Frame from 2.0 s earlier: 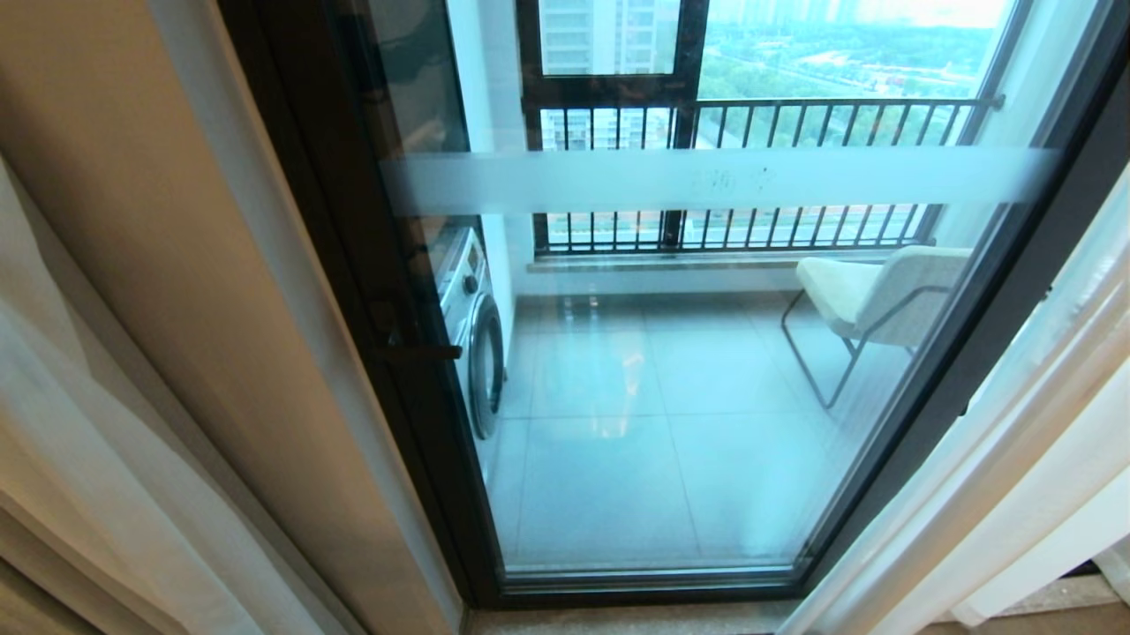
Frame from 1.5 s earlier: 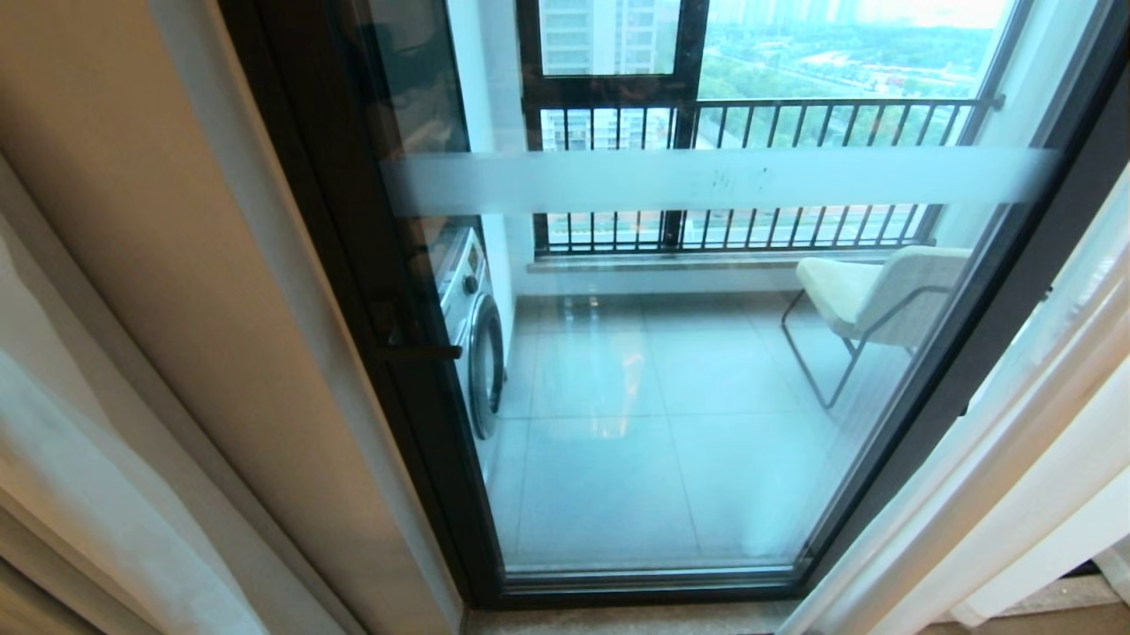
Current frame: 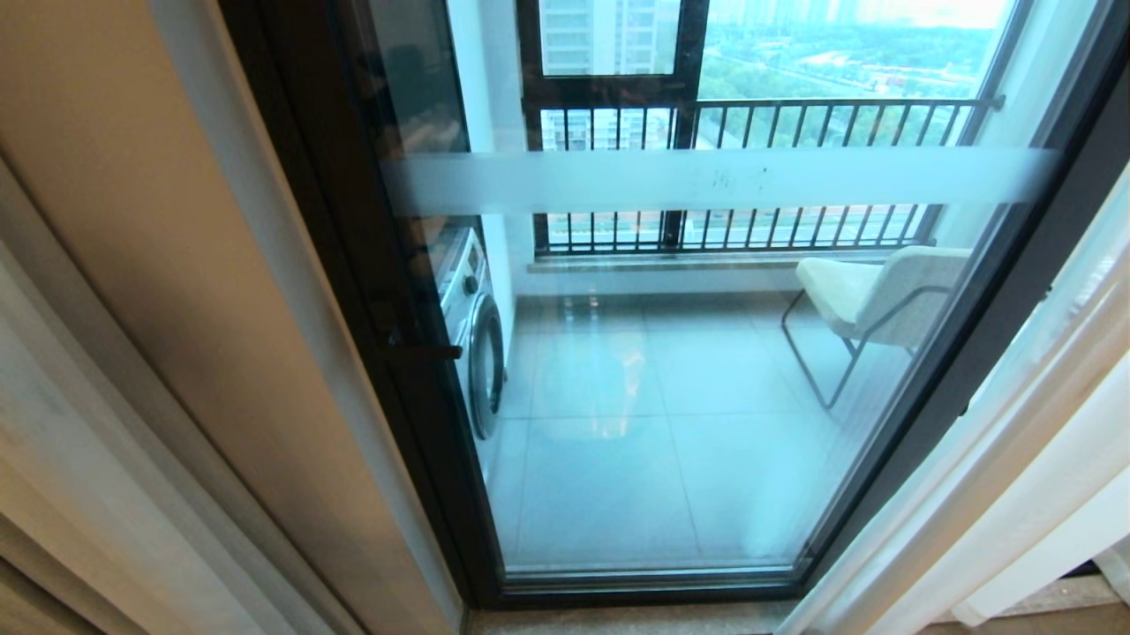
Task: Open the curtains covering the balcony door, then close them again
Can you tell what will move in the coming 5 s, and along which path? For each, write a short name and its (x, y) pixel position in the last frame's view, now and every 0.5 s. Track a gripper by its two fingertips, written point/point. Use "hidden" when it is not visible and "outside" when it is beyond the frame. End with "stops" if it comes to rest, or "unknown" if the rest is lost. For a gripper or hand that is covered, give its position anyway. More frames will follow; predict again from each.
robot's left gripper: outside outside/(77, 470) outside/(119, 565) outside/(122, 631) outside outside outside outside outside outside outside

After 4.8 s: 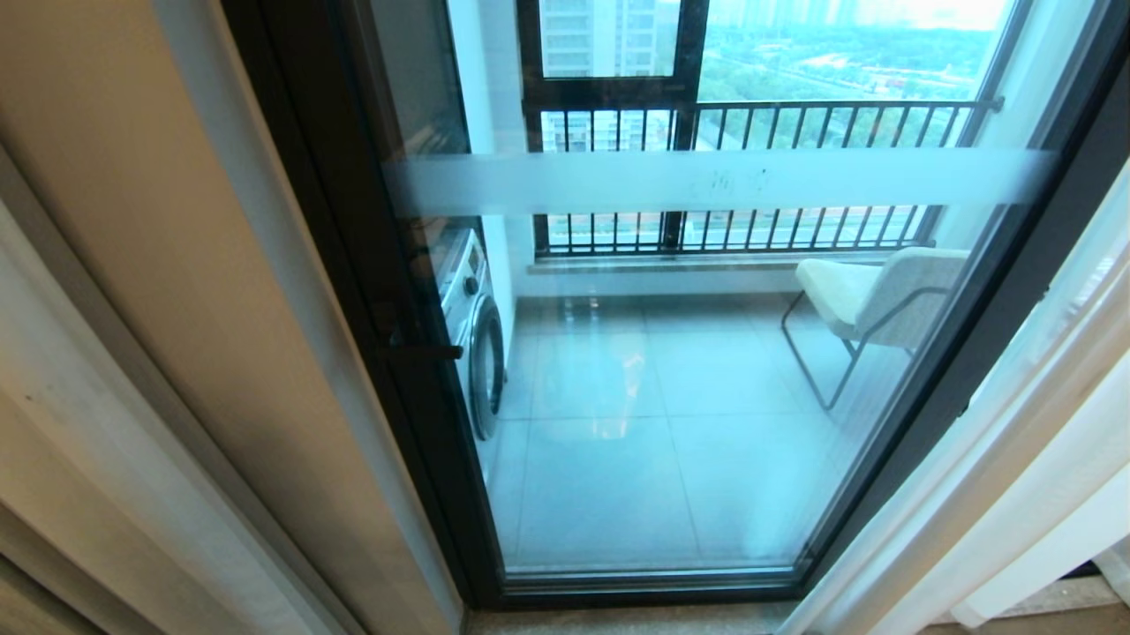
white sheer curtain: (97, 490) (97, 490) (97, 490) (97, 490) (97, 490) (97, 490) (92, 504) (82, 529) (69, 553) stops
white sheer curtain: (1013, 476) (1013, 476) (1013, 476) (1013, 476) (1013, 476) (1013, 476) (999, 430) (980, 373) (957, 334) stops

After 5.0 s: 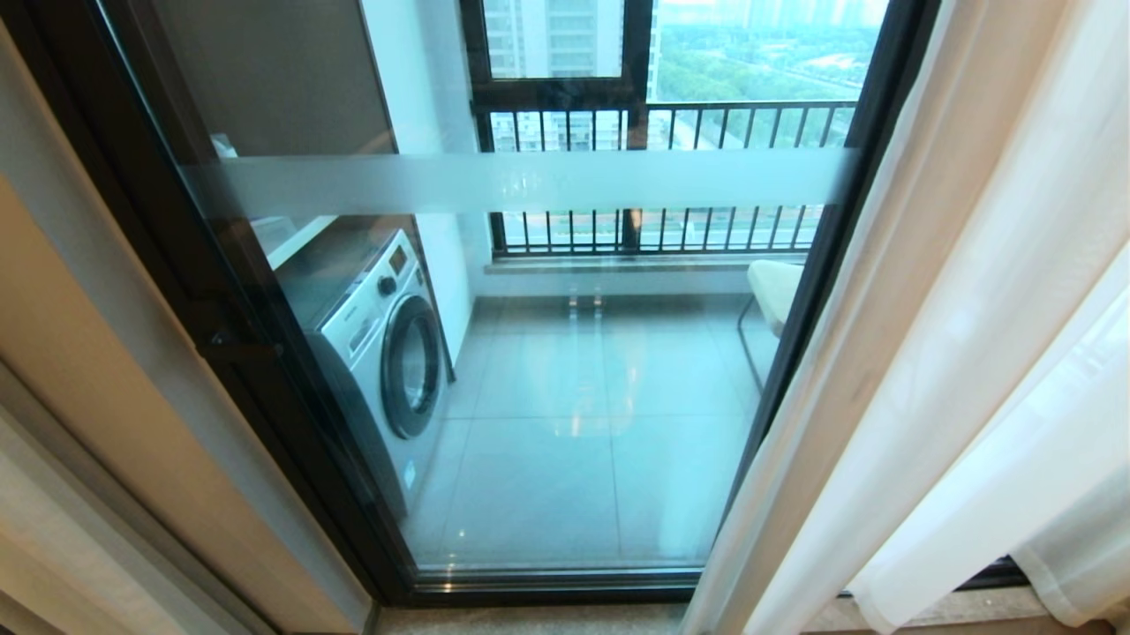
robot's right gripper: outside outside outside outside outside outside (1060, 352)/(1127, 312) (956, 261)/(1036, 227) (872, 184)/(957, 155) (851, 150)/(937, 136) (857, 146)/(912, 139)

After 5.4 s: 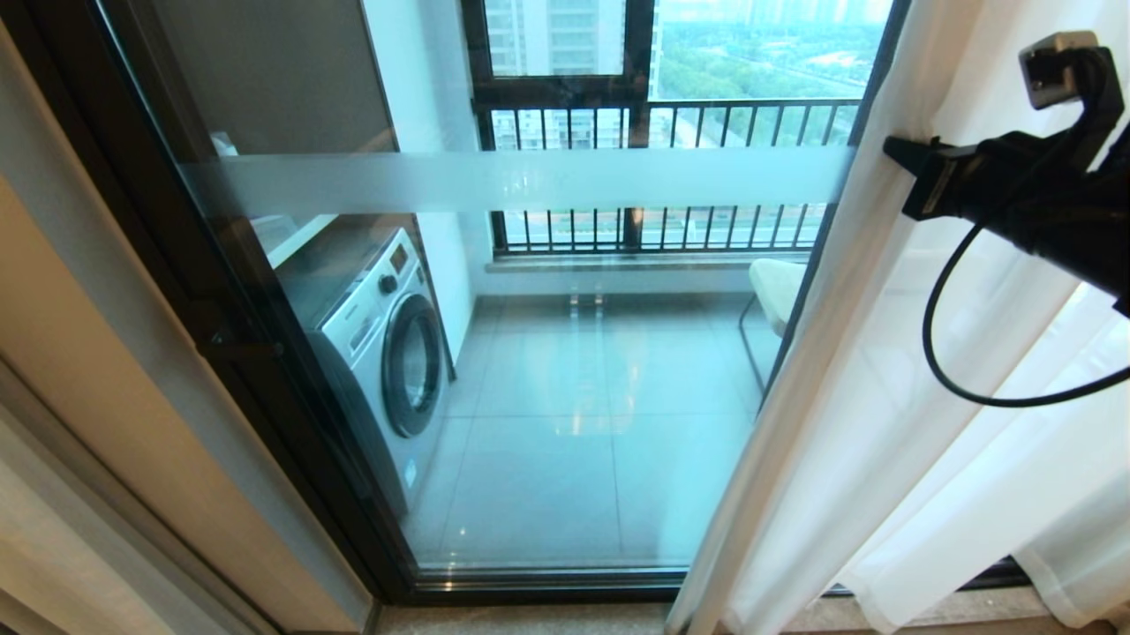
white sheer curtain: (71, 550) (71, 550) (71, 550) (71, 550) (69, 554) (64, 564) (56, 576) (48, 586) (42, 594) (35, 602) (27, 609)
white sheer curtain: (948, 333) (952, 335) (955, 340) (959, 342) (958, 342) (952, 341) (940, 337) (920, 332) (897, 326) (874, 320) (845, 313)
robot's right gripper: (892, 128)/(894, 128) (920, 105)/(923, 105) (978, 62)/(980, 62) (1004, 54)/(1006, 54) (1016, 47)/(1019, 47) (1016, 50)/(1019, 50) (1019, 49)/(1022, 49) (1016, 55)/(1019, 55) (1012, 62)/(1015, 62) (1016, 62)/(1019, 63) (1021, 58)/(1023, 58)

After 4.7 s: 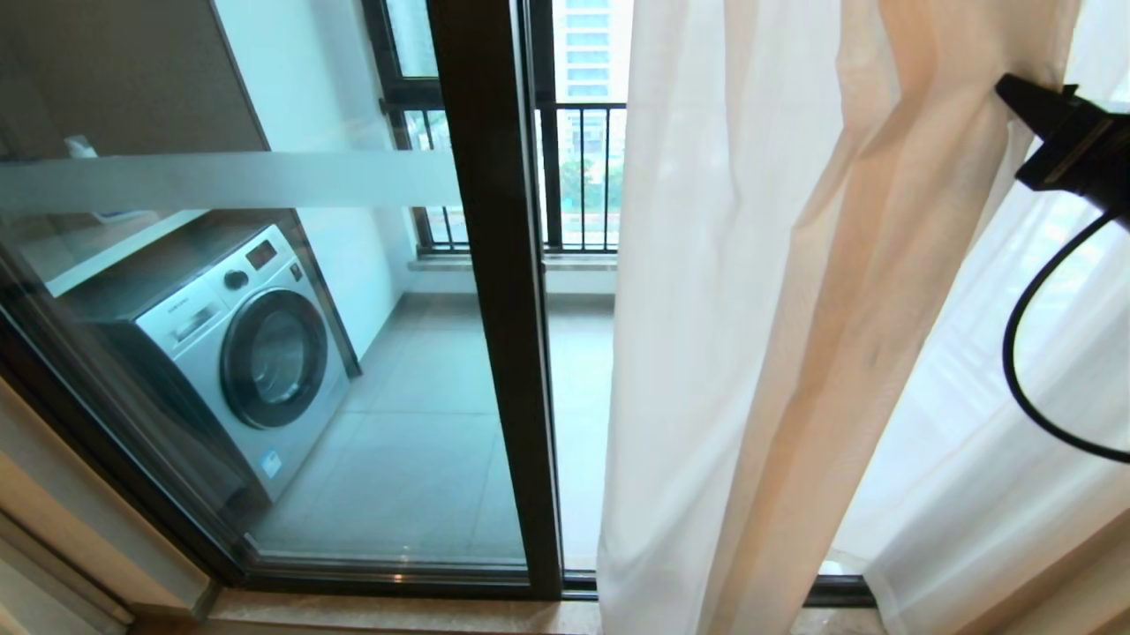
white sheer curtain: (32, 605) (24, 612) (16, 617) (11, 619) (5, 621) hidden hidden hidden hidden hidden hidden
white sheer curtain: (863, 317) (829, 309) (795, 305) (748, 300) (698, 293) (691, 291) (699, 291) (708, 291) (736, 293) (798, 304) (843, 317)
robot's right gripper: (1016, 65)/(1018, 65) (1021, 61)/(1023, 61) (1025, 56)/(1027, 56) (1006, 67)/(1008, 68) (998, 81)/(1001, 81) (1001, 80)/(1003, 80) (1009, 77)/(1011, 77) (1054, 53)/(1056, 53) outside outside outside

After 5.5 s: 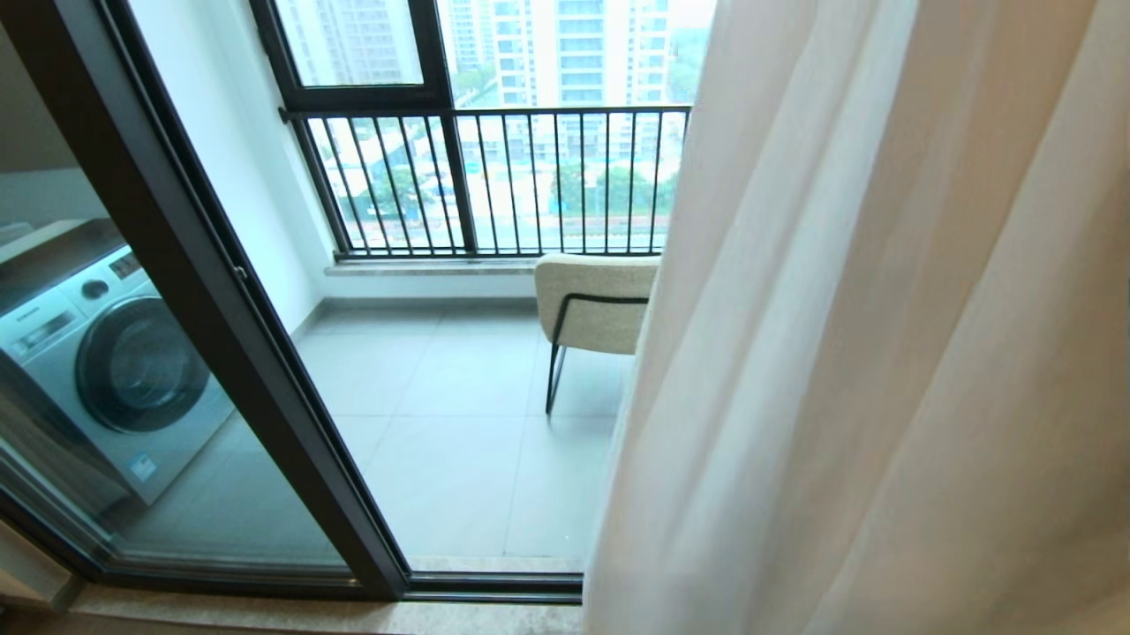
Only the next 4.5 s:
white sheer curtain: (886, 330) (937, 353) (950, 360) (965, 371) (976, 379) (975, 381) (968, 376) (958, 366) stops

